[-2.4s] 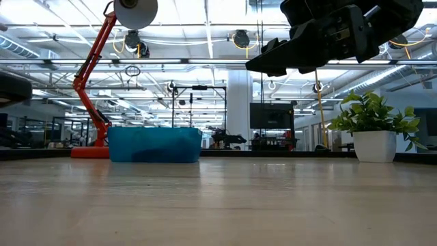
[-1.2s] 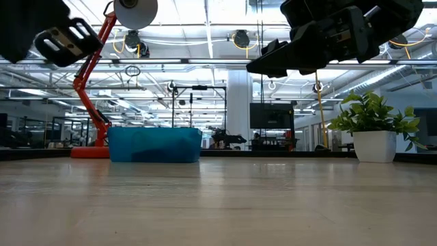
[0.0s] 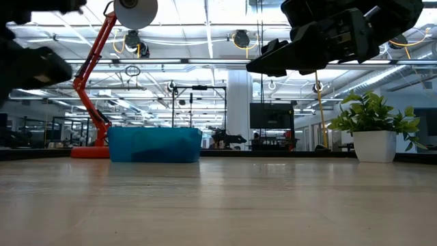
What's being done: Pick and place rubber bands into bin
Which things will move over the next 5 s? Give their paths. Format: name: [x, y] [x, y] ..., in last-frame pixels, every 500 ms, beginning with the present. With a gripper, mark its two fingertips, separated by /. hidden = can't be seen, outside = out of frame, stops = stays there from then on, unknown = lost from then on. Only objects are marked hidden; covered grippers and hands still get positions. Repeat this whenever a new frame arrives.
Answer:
orange rubber band: hidden hidden hidden hidden hidden hidden hidden [33, 47] [127, 21] [145, 90] [148, 116]
robot's left gripper: outside outside outside outside outside outside outside [83, 21]/[83, 21] [126, 2]/[127, 2] [149, 74]/[149, 74] [154, 102]/[155, 102]

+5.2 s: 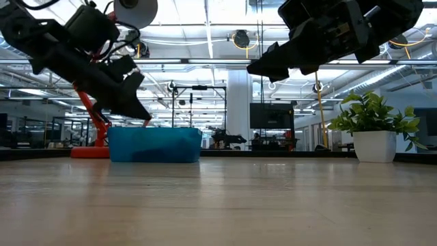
robot's left gripper: [150, 116]/[150, 116] [148, 133]/[148, 132] [148, 131]/[152, 130] [171, 71]/[169, 64] [27, 32]/outside outside outside outside outside outside outside

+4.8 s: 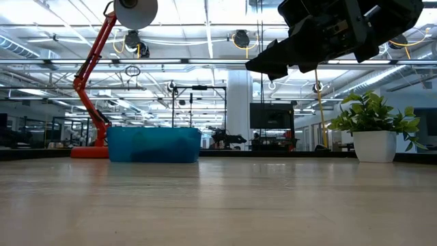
orange rubber band: hidden hidden [130, 19] [197, 12] [175, 109] hidden hidden hidden hidden hidden hidden
robot's left gripper: outside outside [152, 17]/[151, 16] [207, 14]/[207, 14] [180, 98]/[180, 98] [163, 132]/[164, 133] [163, 131]/[165, 133] [164, 124]/[168, 128] [169, 86]/[172, 83] [137, 49]/[134, 40] [116, 48]/[112, 37]
robot's right gripper: [258, 60]/[246, 67] [258, 60]/[246, 67] [258, 60]/[246, 67] [263, 72]/[251, 77] [262, 72]/[250, 77] [262, 71]/[250, 76] [263, 72]/[251, 78] [263, 73]/[253, 81] [270, 52]/[259, 64] [333, 26]/[317, 39] [351, 26]/[335, 39]

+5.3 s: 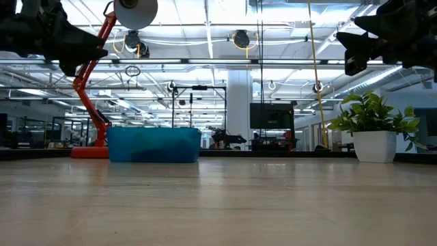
robot's left gripper: [108, 51]/[105, 41] [111, 66]/[108, 57] [112, 71]/[109, 62] stops
robot's right gripper: [354, 28]/[337, 41] [363, 19]/[346, 31] [368, 15]/[350, 28] [367, 17]/[349, 29] stops

